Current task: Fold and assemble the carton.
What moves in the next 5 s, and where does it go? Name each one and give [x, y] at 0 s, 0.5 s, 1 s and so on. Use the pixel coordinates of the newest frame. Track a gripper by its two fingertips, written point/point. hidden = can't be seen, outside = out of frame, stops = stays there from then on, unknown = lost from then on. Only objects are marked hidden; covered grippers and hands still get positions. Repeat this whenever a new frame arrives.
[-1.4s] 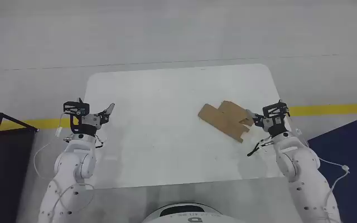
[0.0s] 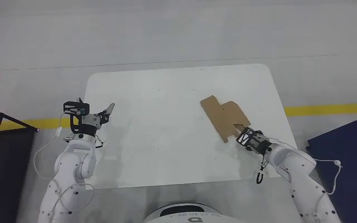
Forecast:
brown cardboard carton: [225, 118] [225, 117] [225, 117] [224, 116] [223, 115] [224, 114] [228, 117] [229, 115] [231, 110] [234, 105] [229, 105]
robot's left gripper: [78, 100]/[115, 105] [78, 100]/[115, 105] [78, 100]/[115, 105] [78, 100]/[115, 105] [78, 100]/[115, 105] [78, 100]/[115, 105] [78, 100]/[115, 105] [78, 100]/[115, 105] [78, 100]/[115, 105] [78, 100]/[115, 105] [109, 100]/[140, 111]
robot's right gripper: [237, 140]/[247, 126] [237, 138]/[251, 121] [237, 128]/[247, 116] [234, 129]/[243, 117] [230, 126]/[237, 114] [230, 128]/[237, 115] [233, 131]/[240, 118] [237, 129]/[241, 120] [240, 116]/[240, 115] [250, 111]/[251, 111] [246, 111]/[246, 110]

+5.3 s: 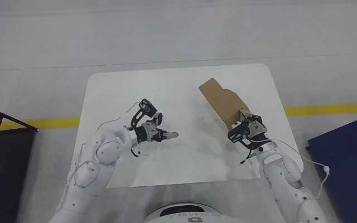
brown cardboard carton: [225, 104] [221, 106] [216, 107] [211, 108] [197, 96] [199, 91] [197, 89] [190, 80] [182, 71] [175, 62] [176, 67]
robot's left gripper: [160, 116]/[178, 136] [190, 123]/[190, 130] [198, 115]/[202, 112] [204, 110]/[205, 110] [191, 99]/[191, 99] [192, 94]/[192, 95] [186, 92]/[186, 92] [176, 82]/[175, 82] [171, 91]/[171, 90] [172, 82]/[172, 81] [168, 71]/[168, 70]
robot's right gripper: [240, 109]/[241, 109] [233, 112]/[233, 112] [225, 116]/[226, 116] [225, 115]/[225, 115] [232, 122]/[264, 107] stops

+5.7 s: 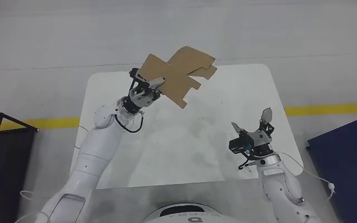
brown cardboard carton: [177, 74] [179, 78] [180, 83] [187, 94] [193, 99] [194, 98] [208, 91] [204, 93] [202, 93] [202, 96] [212, 96]
robot's left gripper: [167, 79]/[167, 79] [172, 86]/[172, 86] [173, 89]/[173, 89] [179, 98]/[179, 98] [185, 102]/[185, 102] [184, 100]/[184, 100] [178, 90]/[171, 91] [192, 98]/[173, 82] [200, 101]/[185, 87] [204, 101]/[188, 85] [190, 97]/[173, 82]
robot's right gripper: [231, 124]/[266, 108] [231, 124]/[266, 108] [222, 142]/[242, 108] [226, 124]/[232, 101] [216, 112]/[216, 102] [213, 107]/[213, 106] [224, 103]/[224, 103] [218, 107]/[218, 107] [216, 106]/[216, 105] [218, 107]/[218, 107] [227, 103]/[227, 103]

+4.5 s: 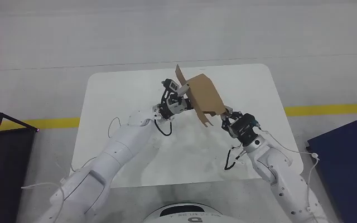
brown cardboard carton: [202, 96] [212, 96] [214, 94] [209, 99] [206, 100] [204, 100] [204, 100] [182, 93] [183, 88] [195, 95] [200, 93]
robot's left gripper: [204, 101]/[188, 85] [190, 97]/[173, 82] [180, 99]/[162, 81] [185, 102]/[175, 82] [190, 103]/[185, 83] [191, 94]/[190, 93] [188, 92]/[188, 91] [173, 80]/[173, 80] [174, 73]/[173, 73] [181, 81]/[181, 80] [183, 89]/[183, 89]
robot's right gripper: [218, 107]/[218, 107] [227, 103]/[227, 103] [228, 100]/[228, 100] [223, 105]/[224, 104] [221, 105]/[221, 105] [220, 104]/[220, 104] [217, 107]/[231, 98] [213, 114]/[246, 96] [200, 124]/[228, 102] [194, 116]/[216, 98] [204, 111]/[224, 96]

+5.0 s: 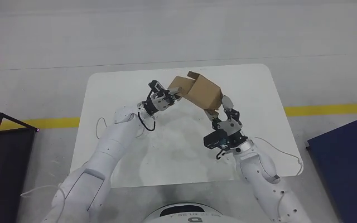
brown cardboard carton: [200, 93] [198, 93] [199, 97] [203, 94] [200, 95] [202, 94] [200, 96] [196, 99] [192, 103] [193, 104] [197, 103]
robot's left gripper: [183, 89]/[183, 89] [183, 90]/[183, 90] [183, 91]/[183, 91] [175, 90]/[166, 77] [169, 95]/[160, 76] [175, 103]/[177, 84] [180, 93]/[165, 73] [150, 92]/[160, 96] [147, 74]/[160, 91] [156, 84]/[165, 117] [172, 99]/[173, 116]
robot's right gripper: [204, 111]/[224, 96] [208, 109]/[222, 99] [214, 101]/[217, 100] [220, 96]/[220, 96] [212, 98]/[213, 97] [217, 98]/[218, 98] [217, 98]/[217, 98] [212, 101]/[212, 101] stops

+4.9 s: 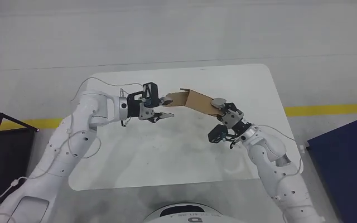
brown cardboard carton: [197, 102] [195, 105] [192, 107] [190, 107] [193, 107] [195, 106] [196, 105] [196, 103] [191, 95] [194, 84] [196, 74]
robot's left gripper: [172, 99]/[174, 117] [173, 102]/[173, 117] [175, 100]/[174, 113] [173, 100]/[173, 116] [177, 111]/[177, 112] [179, 110]/[179, 110] [181, 107]/[181, 113] [185, 107]/[185, 107] [178, 96]/[179, 97] [186, 92]/[186, 92] [185, 83]/[184, 83]
robot's right gripper: [211, 100]/[211, 99] [208, 103]/[208, 103] [205, 104]/[205, 104] [203, 104]/[203, 104] [205, 102]/[205, 102] [208, 99]/[208, 99] [207, 100]/[207, 100] [208, 101]/[208, 100] [220, 107]/[250, 91] [229, 102]/[262, 89] [234, 100]/[268, 90]

